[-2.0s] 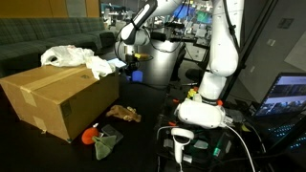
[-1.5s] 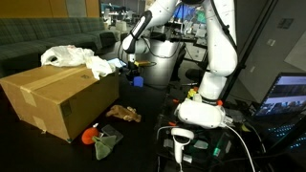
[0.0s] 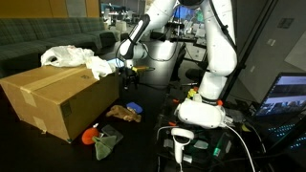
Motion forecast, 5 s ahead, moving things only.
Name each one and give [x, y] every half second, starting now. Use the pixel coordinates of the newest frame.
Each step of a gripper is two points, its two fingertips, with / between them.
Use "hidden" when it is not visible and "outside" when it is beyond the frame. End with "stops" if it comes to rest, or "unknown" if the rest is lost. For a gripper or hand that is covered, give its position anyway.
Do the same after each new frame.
gripper: [136, 89]/[128, 92] [130, 96]/[122, 100] [134, 104]/[122, 105] [145, 111]/[133, 112] [143, 118]/[131, 122] [136, 126]/[123, 131] [126, 131]/[111, 137] [122, 134]/[108, 139] [118, 131]/[103, 136] [117, 127]/[102, 131] [117, 127]/[103, 131]

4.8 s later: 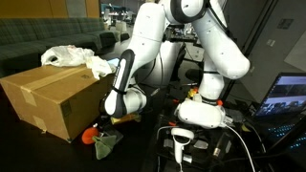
dark grey rectangular eraser: [112, 133] [112, 133] [112, 133] [117, 133] [123, 133] [131, 120] [140, 108] [131, 83] [111, 63] [90, 62] [79, 66]
gripper: [117, 126]/[102, 130] [119, 129]/[105, 135] [120, 130]/[106, 137] [118, 132]/[110, 137] [126, 130]/[118, 136] [136, 124]/[130, 130] [139, 107]/[133, 112] [132, 82]/[126, 86] [114, 63]/[106, 66] [94, 63]/[85, 66] [79, 68]/[69, 71]

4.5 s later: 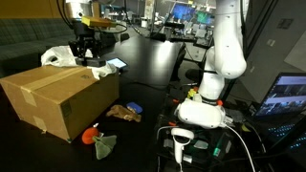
dark grey rectangular eraser: [91, 62] [79, 66] [68, 69] [67, 71] [67, 80] stops
gripper: [96, 63]/[86, 66] [80, 68]/[70, 71] [73, 70]/[62, 72] [72, 71]/[60, 73] [74, 69]/[55, 72] [76, 66]/[57, 69] [86, 58]/[71, 63] [90, 43]/[76, 47] [91, 39]/[80, 43] [89, 41]/[80, 44] [87, 46]/[78, 49]

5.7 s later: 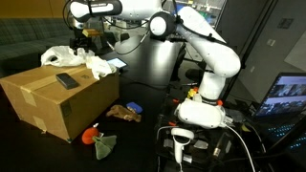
white plastic bag: [67, 56] [66, 56] [66, 55] [67, 54] [67, 52] [65, 45] [63, 39] [65, 42] [73, 52] [79, 61] [85, 71]
gripper: [87, 52]/[77, 55] [89, 58]/[79, 61] [90, 61]/[81, 64] [88, 62]/[85, 63] [86, 61]/[85, 61] [81, 50]/[80, 50] [79, 41]/[77, 41] [84, 41]/[82, 42] [91, 47]/[90, 47] [102, 57]/[102, 58] [110, 68]/[110, 69]

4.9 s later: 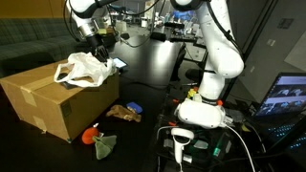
white plastic bag: [85, 70] [91, 77] [100, 84] [122, 100] [125, 108] [115, 110] [112, 111] [112, 112] [113, 120] stops
gripper: [110, 67]/[109, 67] [115, 77]/[114, 77] [125, 87]/[125, 88] [142, 97]/[142, 98] [144, 103]/[143, 103] [136, 104]/[136, 105] [127, 105]/[126, 105] [128, 105]/[126, 107] [133, 103]/[127, 107] [136, 99]/[129, 105] [125, 101]/[120, 113]

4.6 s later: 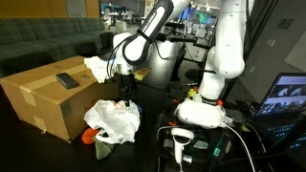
gripper: [134, 99]/[128, 106] [122, 102]/[116, 115] [102, 113]/[91, 131] [86, 128]/[70, 148] [81, 140]/[63, 161] [82, 140]/[65, 160] [85, 133]/[68, 150] [88, 126]/[73, 140] [89, 124]/[74, 137] [93, 131]/[80, 146] [99, 138]/[87, 154]

